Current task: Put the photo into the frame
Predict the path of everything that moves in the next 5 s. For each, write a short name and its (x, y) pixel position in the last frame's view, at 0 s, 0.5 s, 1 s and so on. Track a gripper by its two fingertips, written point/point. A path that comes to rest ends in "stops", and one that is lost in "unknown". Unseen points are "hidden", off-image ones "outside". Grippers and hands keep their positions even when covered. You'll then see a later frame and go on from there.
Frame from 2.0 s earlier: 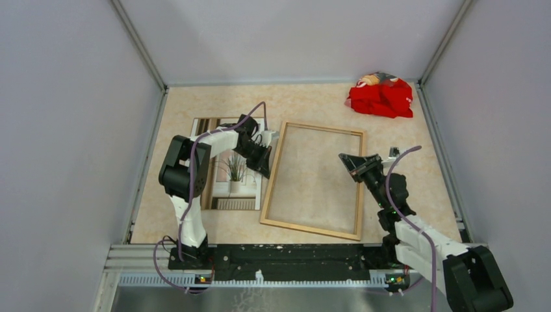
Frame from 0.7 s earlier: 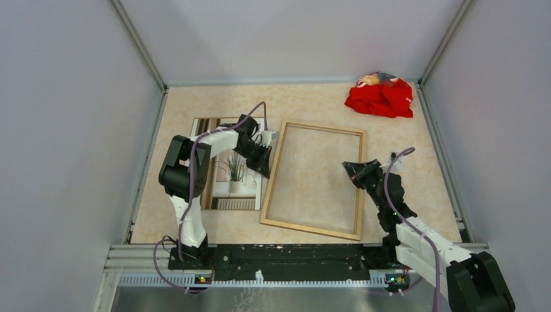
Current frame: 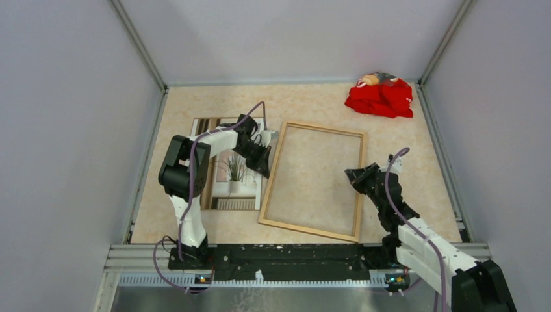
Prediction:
robot's left gripper: (269, 177)/(269, 177) (269, 177)/(269, 177) (269, 177)/(269, 177) (269, 177)/(269, 177) (269, 177)/(269, 177) (269, 177)/(269, 177) (270, 178)/(270, 178) (270, 172)/(270, 172) (195, 130)/(209, 132) (167, 154)/(180, 154) (177, 159)/(188, 161)
robot's right gripper: (347, 170)/(347, 170) (345, 170)/(345, 170) (336, 169)/(349, 176) (338, 172)/(357, 181) (341, 166)/(362, 174) (345, 168)/(367, 177) (344, 163)/(364, 174) (349, 150)/(368, 163) (275, 140)/(297, 143) (245, 153)/(265, 154) (246, 159)/(267, 160)

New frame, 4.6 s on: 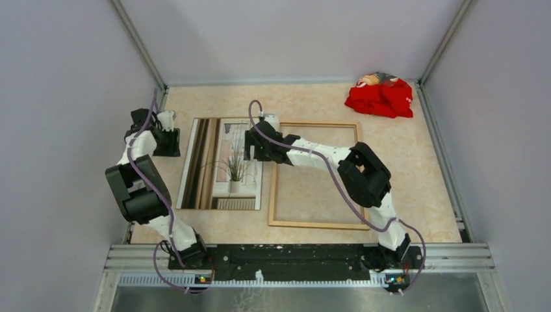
robot's left gripper: (168, 154)/(180, 155) (178, 159)/(189, 161) (180, 157)/(190, 160) (181, 157)/(191, 159) stops

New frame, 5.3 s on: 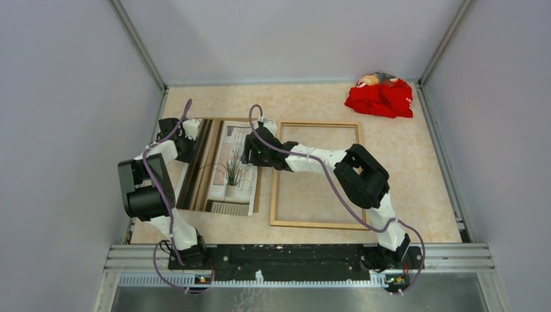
photo of a potted plant: (222, 165) (222, 165) (223, 165) (222, 164) (233, 157) (301, 163) (345, 172) (330, 179) (320, 176) stops
robot's right gripper: (242, 159)/(256, 161) (246, 162)/(259, 164) (250, 158)/(259, 163) (245, 159)/(249, 162) (255, 149)/(255, 149) (344, 107)/(344, 107) (323, 148)/(323, 148) (298, 159)/(298, 159) (290, 160)/(290, 160) (298, 155)/(299, 155) (300, 156)/(300, 156)

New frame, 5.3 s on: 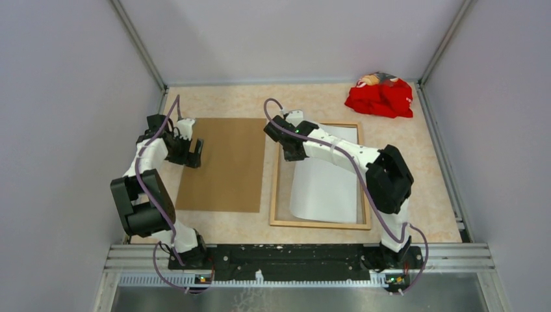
brown backing board: (224, 164) (224, 164) (224, 164) (224, 164) (224, 164) (224, 164) (224, 164) (224, 164) (225, 163) (221, 164) (214, 155)
robot's left gripper: (179, 159)/(200, 165) (179, 160)/(200, 166) (180, 161)/(200, 166) (180, 161)/(200, 166) (180, 161)/(200, 167) (180, 161)/(200, 167) (156, 155)/(178, 157) (162, 166)/(181, 167) (169, 162)/(186, 164) (169, 159)/(185, 162) (166, 156)/(182, 160)
robot's right gripper: (297, 156)/(297, 156) (298, 167)/(298, 167) (301, 163)/(301, 163) (302, 161)/(302, 161) (290, 162)/(306, 161) (285, 165)/(306, 164) (249, 160)/(270, 160) (247, 169)/(267, 169) (244, 164)/(263, 168) (243, 165)/(259, 171) (221, 146)/(229, 150)

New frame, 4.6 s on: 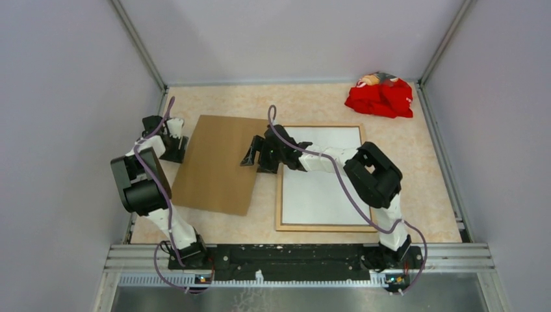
brown backing board: (220, 164) (212, 152) (218, 155) (221, 155) (224, 127) (225, 124) (225, 121) (227, 118) (230, 115) (225, 132) (222, 139)
robot's left gripper: (167, 158)/(184, 161) (170, 156)/(186, 160) (183, 160)/(198, 164) (181, 152)/(200, 159) (198, 135)/(211, 159) (210, 143)/(218, 168) (210, 138)/(216, 153) (210, 138)/(210, 138) (210, 123)/(210, 123) (214, 142)/(214, 142) (214, 145)/(214, 145)
robot's right gripper: (240, 165)/(255, 170) (217, 145)/(224, 149) (217, 150)/(224, 154) (242, 161)/(242, 161) (253, 113)/(253, 113) (253, 117)/(253, 118) (245, 123)/(245, 123) (247, 116)/(256, 122) (282, 132)/(292, 107) (269, 151)/(270, 125) (261, 146)/(261, 130)

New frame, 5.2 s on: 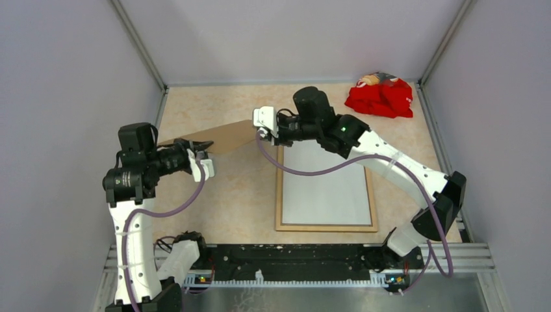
brown backing board: (220, 138) (226, 122) (248, 100) (294, 117) (325, 139) (332, 156) (332, 163) (330, 169) (329, 169) (328, 169) (321, 170)
robot's left gripper: (213, 143)/(213, 143) (201, 109)/(213, 137) (188, 78)/(211, 107) (192, 91)/(215, 115) (226, 134)/(240, 153) (239, 140)/(251, 157) (241, 142)/(253, 158) (241, 145)/(254, 161) stops
robot's right gripper: (260, 137)/(260, 134) (251, 125)/(251, 125) (257, 88)/(257, 88) (312, 70)/(313, 70) (353, 106)/(353, 106) (361, 129)/(361, 129) (360, 136)/(360, 136) (358, 141)/(358, 141) (358, 144)/(358, 144) stops

